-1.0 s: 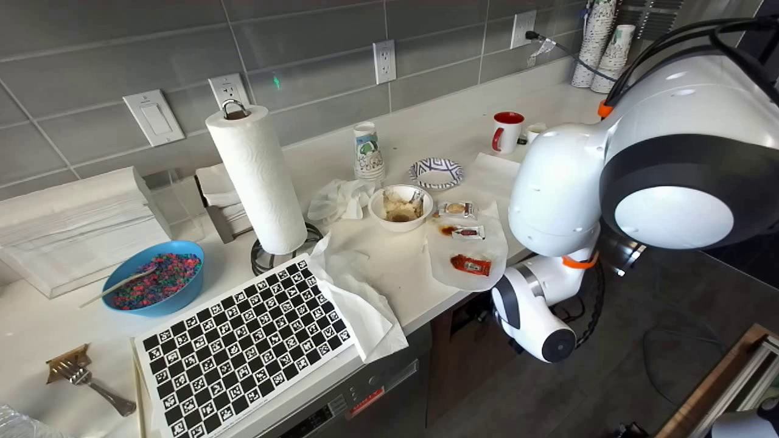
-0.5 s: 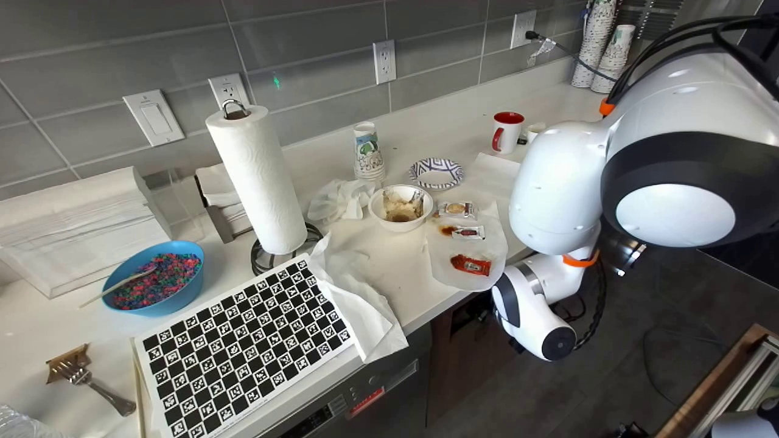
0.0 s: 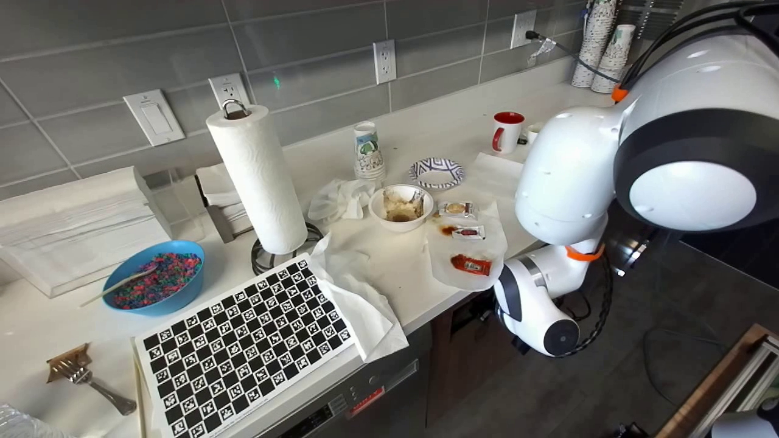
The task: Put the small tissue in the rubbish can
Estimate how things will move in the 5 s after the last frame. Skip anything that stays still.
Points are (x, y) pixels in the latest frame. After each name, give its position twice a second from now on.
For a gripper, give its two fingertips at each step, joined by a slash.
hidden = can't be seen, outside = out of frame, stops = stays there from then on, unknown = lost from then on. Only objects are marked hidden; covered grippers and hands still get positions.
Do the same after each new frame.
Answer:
gripper: (492, 281)/(473, 301) (497, 280)/(474, 300) (502, 281)/(479, 300) (504, 288)/(480, 307) (500, 300)/(477, 319) (507, 319)/(484, 338) (536, 352)/(511, 372) (594, 378)/(568, 403) (603, 347)/(574, 372) (583, 301)/(553, 327) (576, 271)/(545, 297)

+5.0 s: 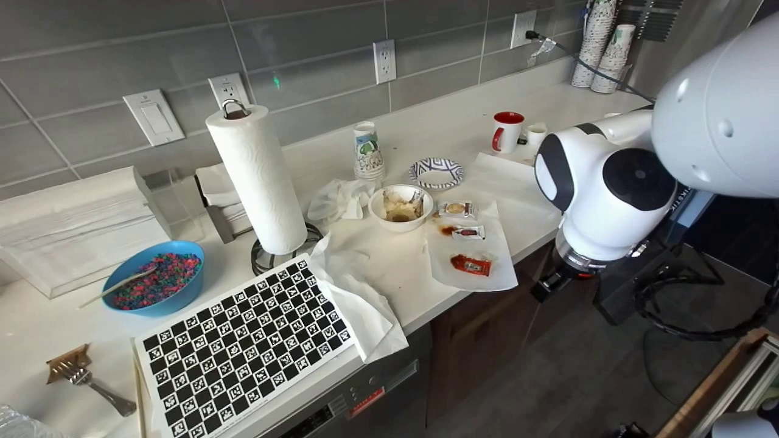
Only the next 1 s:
gripper: (576, 271)/(545, 297) (570, 246)/(536, 271) (567, 234)/(533, 258)

